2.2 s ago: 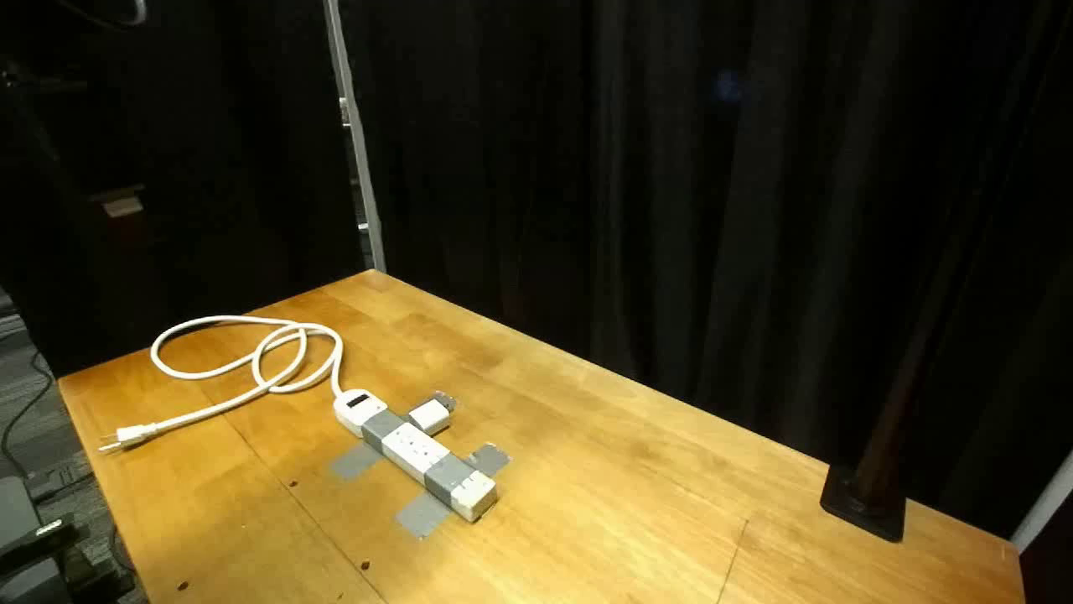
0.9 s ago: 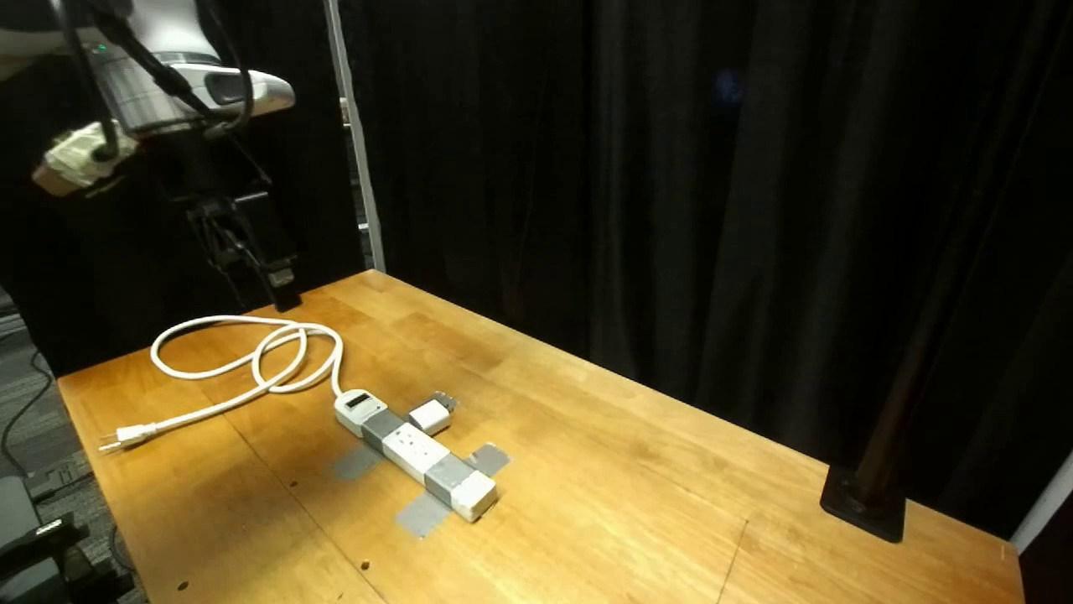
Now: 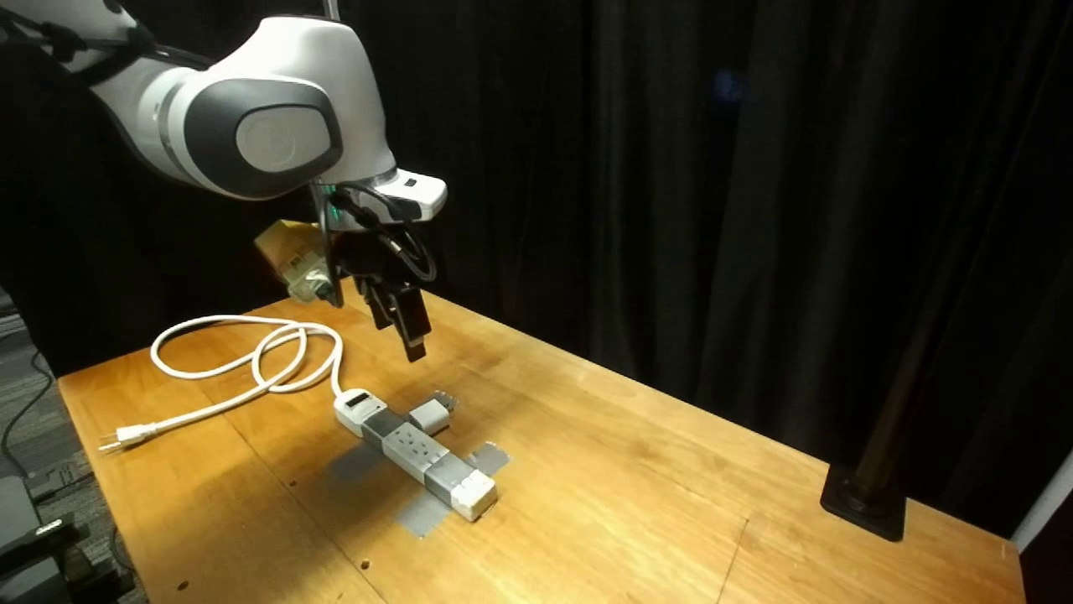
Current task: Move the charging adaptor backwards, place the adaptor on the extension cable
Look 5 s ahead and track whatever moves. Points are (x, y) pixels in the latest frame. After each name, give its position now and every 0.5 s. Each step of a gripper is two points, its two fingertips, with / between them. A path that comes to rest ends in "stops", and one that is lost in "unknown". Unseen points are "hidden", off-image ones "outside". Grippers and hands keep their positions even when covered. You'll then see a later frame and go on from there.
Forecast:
white charging adaptor: (429, 416) (429, 416) (429, 416) (429, 416) (433, 413) (446, 399) (456, 389) stops
gripper: (417, 358)/(386, 330) (414, 398)/(382, 369) (441, 422)/(407, 395) (449, 427)/(415, 403) (450, 430)/(433, 418) (467, 409)/(451, 397) (474, 399)/(458, 386) (488, 373)/(459, 355) (448, 386)/(427, 358) (432, 400)/(411, 371) (437, 408)/(412, 384)

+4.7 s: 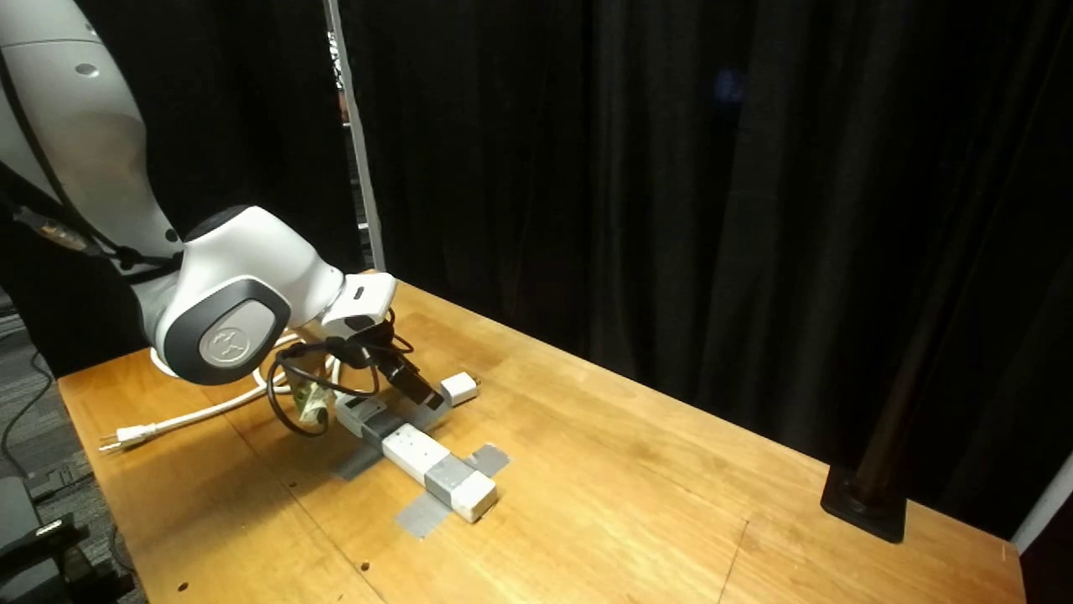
white charging adaptor: (458, 389) (458, 389) (458, 389) (458, 389) (463, 393) (429, 378) (394, 363) (356, 330) (334, 367) (323, 404) (308, 411)
gripper: (436, 403)/(413, 377) (441, 405)/(414, 384) (456, 392)/(428, 374) (469, 395)/(450, 383) (473, 399)/(459, 389) (446, 388)/(430, 383) (416, 381)/(399, 385) (379, 320)/(351, 334) (361, 368)/(324, 374) (350, 407)/(305, 411) (329, 417)/(281, 420)

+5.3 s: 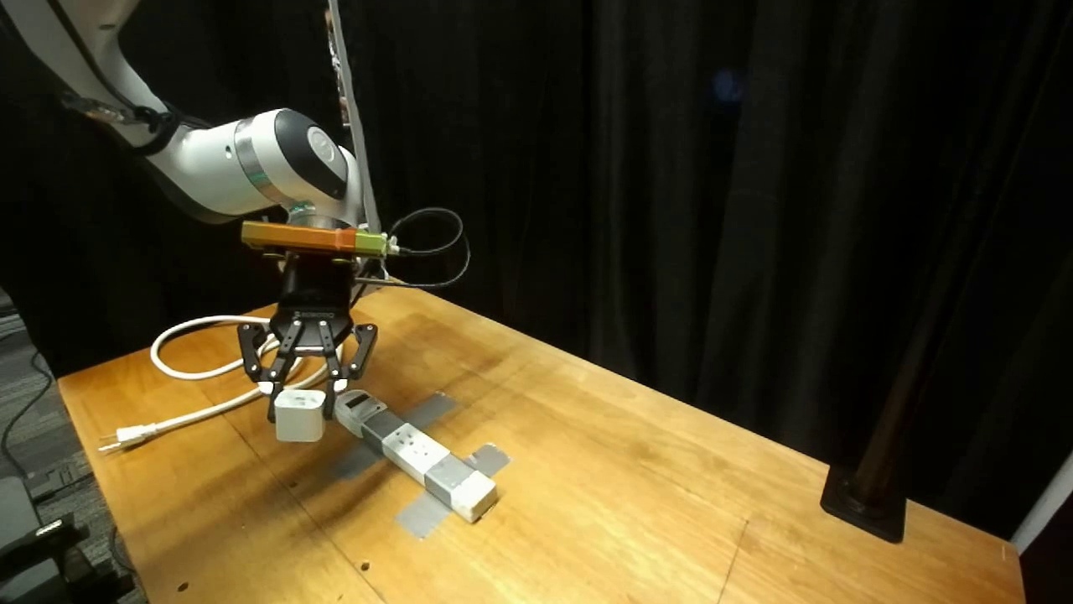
white charging adaptor: (300, 414) (356, 409) (414, 399) (424, 407) (429, 415) (427, 423) (422, 426) (418, 428) stops
gripper: (330, 417)/(282, 420) (381, 410)/(339, 417) (433, 399)/(400, 407) (443, 404)/(413, 414) (446, 412)/(417, 422) (445, 419)/(415, 431) (440, 422)/(409, 435) (435, 422)/(405, 437) (436, 421)/(405, 438) (434, 420)/(405, 438) (425, 420)/(396, 438)

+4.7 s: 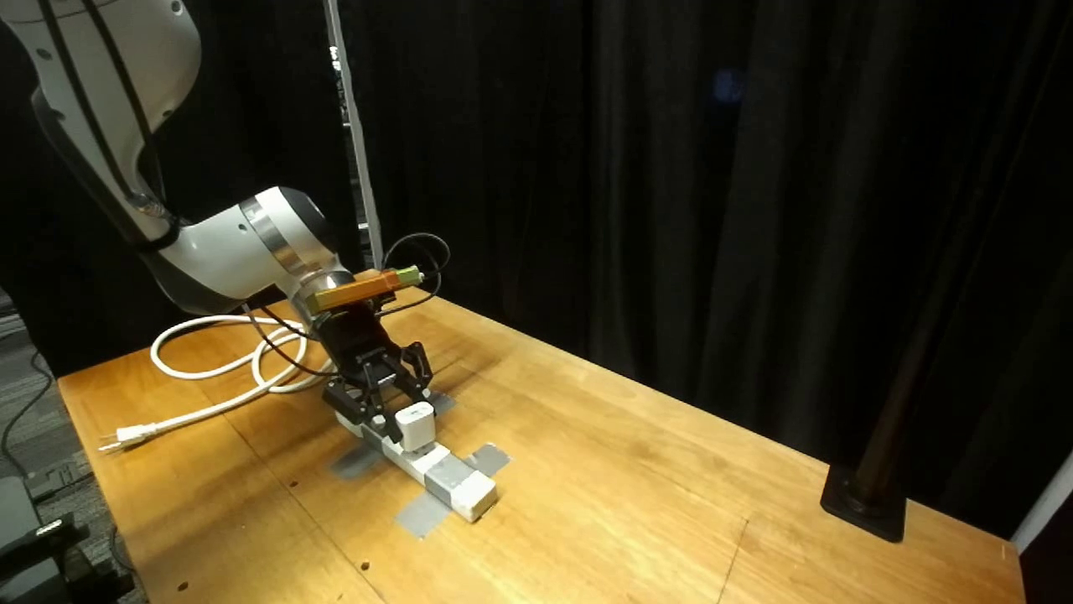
white charging adaptor: (414, 426) (406, 426) (409, 426) (412, 426) (414, 426) (427, 437) (439, 447) (436, 445) (443, 438) (477, 426) (510, 425)
gripper: (432, 419)/(403, 438) (422, 419)/(393, 438) (426, 418)/(397, 437) (430, 418)/(401, 438) (432, 419)/(403, 439) (438, 422)/(409, 438) (456, 442)/(425, 457) (454, 441)/(423, 457) (454, 428)/(425, 445) (489, 412)/(459, 429) (528, 414)/(495, 432)

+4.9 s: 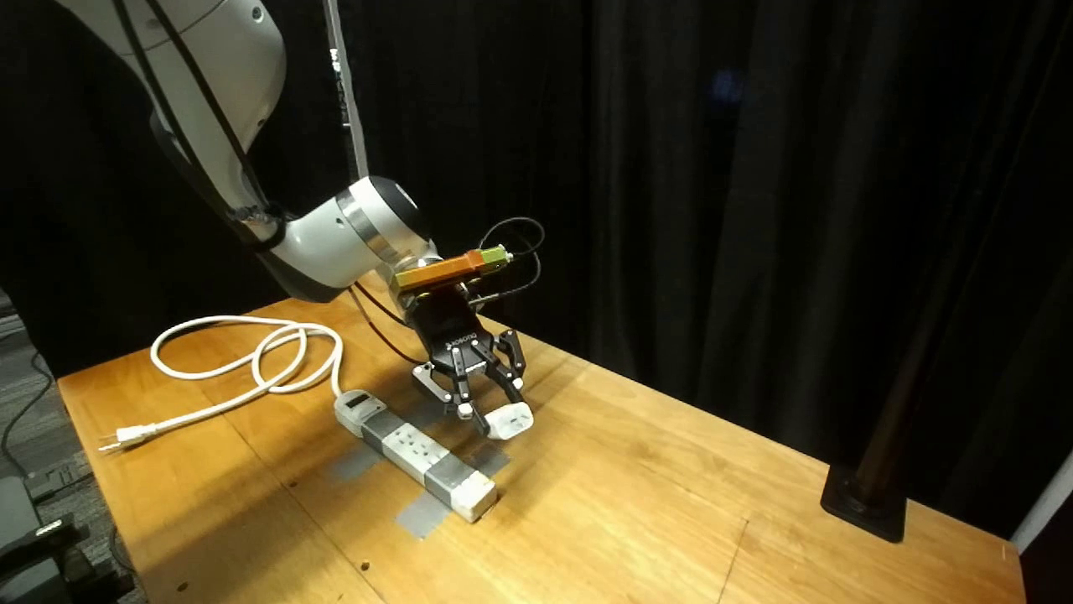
white charging adaptor: (508, 421) (515, 450) (503, 485) (499, 495) (496, 505) (491, 508) (479, 482) (468, 456) (455, 421) (436, 361) (410, 389)
gripper: (524, 413)/(491, 430) (535, 444)/(498, 461) (524, 476)/(486, 493) (521, 489)/(484, 505) (516, 506)/(479, 522) (513, 505)/(476, 521) (502, 481)/(467, 498) (486, 466)/(452, 482) (478, 420)/(446, 436) (455, 361)/(423, 371) (422, 397)/(392, 404)

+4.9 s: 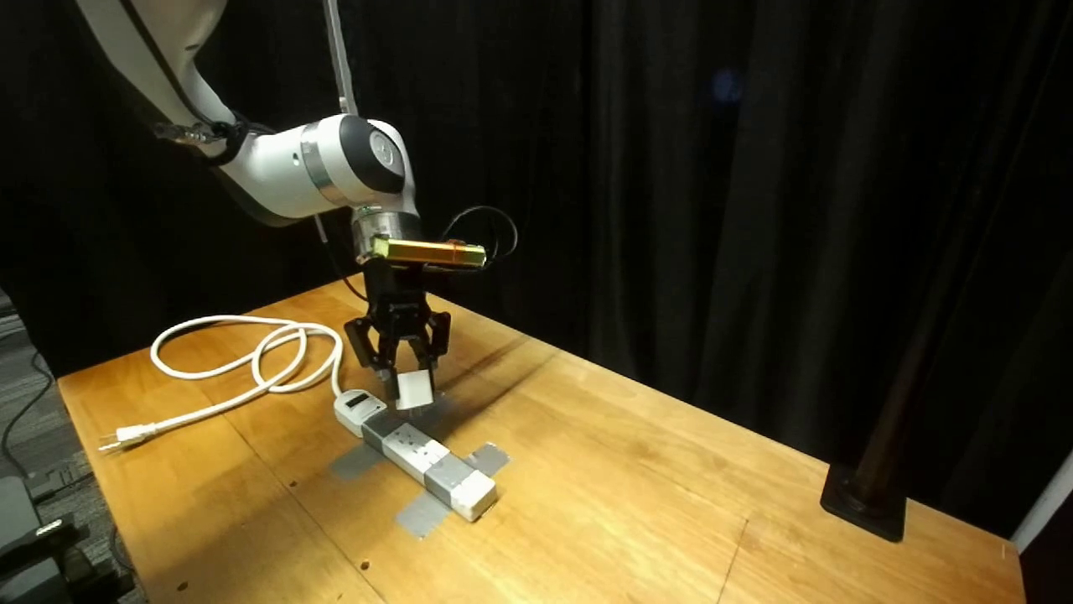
white charging adaptor: (414, 389) (381, 390) (368, 392) (380, 398) (395, 405) (400, 409) (403, 412) (405, 413) (409, 416) (418, 422) (419, 423)
gripper: (430, 393)/(399, 399) (389, 397)/(357, 404) (385, 392)/(351, 399) (395, 401)/(361, 408) (417, 405)/(384, 414) (418, 410)/(385, 419) (420, 414)/(388, 422) (420, 414)/(388, 423) (422, 417)/(391, 425) (427, 428)/(396, 439) (426, 426)/(397, 439)

